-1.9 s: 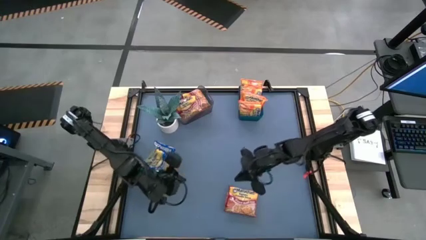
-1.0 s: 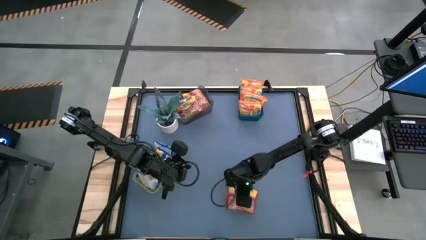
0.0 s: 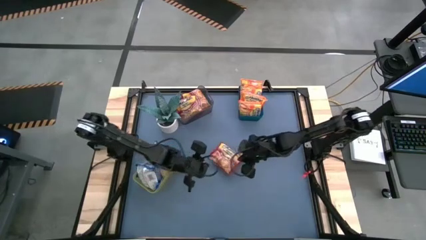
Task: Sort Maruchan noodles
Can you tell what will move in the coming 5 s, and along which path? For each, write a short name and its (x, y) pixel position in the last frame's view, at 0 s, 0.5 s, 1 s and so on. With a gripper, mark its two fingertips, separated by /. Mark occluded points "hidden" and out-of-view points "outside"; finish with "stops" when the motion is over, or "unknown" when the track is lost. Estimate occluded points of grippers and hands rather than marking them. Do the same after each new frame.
red Maruchan noodle packet: (226, 158) (226, 158) (226, 159) (226, 159) (224, 160) (223, 160) (223, 159) (222, 159) (219, 136) (215, 114) (209, 96)
robot's left gripper: (208, 165)/(208, 165) (217, 161)/(217, 161) (215, 161)/(215, 161) (215, 160)/(215, 160) (214, 161)/(214, 161) (214, 161)/(214, 161) (215, 161)/(215, 161) (215, 159)/(215, 159) (213, 149)/(213, 149) (201, 141)/(201, 141) (188, 117)/(188, 117)
robot's right gripper: (238, 160)/(238, 160) (241, 155)/(241, 154) (239, 151)/(241, 149) (236, 151)/(242, 147) (223, 159)/(226, 155) (221, 158)/(223, 155) (221, 157)/(222, 155) (222, 155)/(223, 155) (223, 151)/(223, 150) (221, 132)/(222, 131) (215, 88)/(217, 86)

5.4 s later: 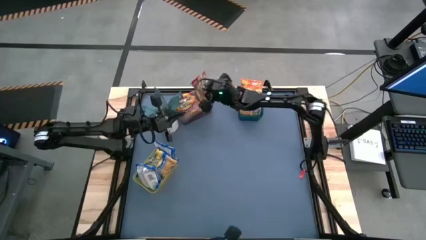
red Maruchan noodle packet: (201, 88) (199, 94) (201, 97) stops
robot's left gripper: (185, 112)/(185, 112) (182, 107)/(182, 107) (183, 108)/(183, 108) (183, 108)/(183, 108) (183, 108)/(183, 108) (183, 108)/(183, 108) (183, 108)/(183, 108) (172, 111)/(172, 111) (168, 120)/(168, 120) (158, 120)/(158, 120) (164, 130)/(164, 130)
robot's right gripper: (205, 88)/(206, 86) (202, 95)/(203, 93) (202, 99)/(203, 98) (201, 99)/(205, 93) (200, 90)/(202, 87) (199, 95)/(199, 95) (200, 95)/(202, 92) (205, 99)/(208, 92) (223, 111)/(225, 102) (247, 114)/(249, 106) (262, 119)/(264, 111)

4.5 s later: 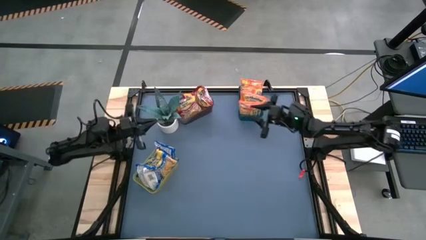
robot's left gripper: (158, 120)/(158, 120) (164, 130)/(164, 130) (164, 136)/(164, 136) stops
robot's right gripper: (247, 114)/(249, 106) (262, 119)/(264, 111) (270, 130)/(269, 124) (277, 133)/(276, 129) (277, 135)/(276, 131) (270, 130)/(270, 127) (269, 129)/(269, 127) (270, 125)/(271, 122) stops

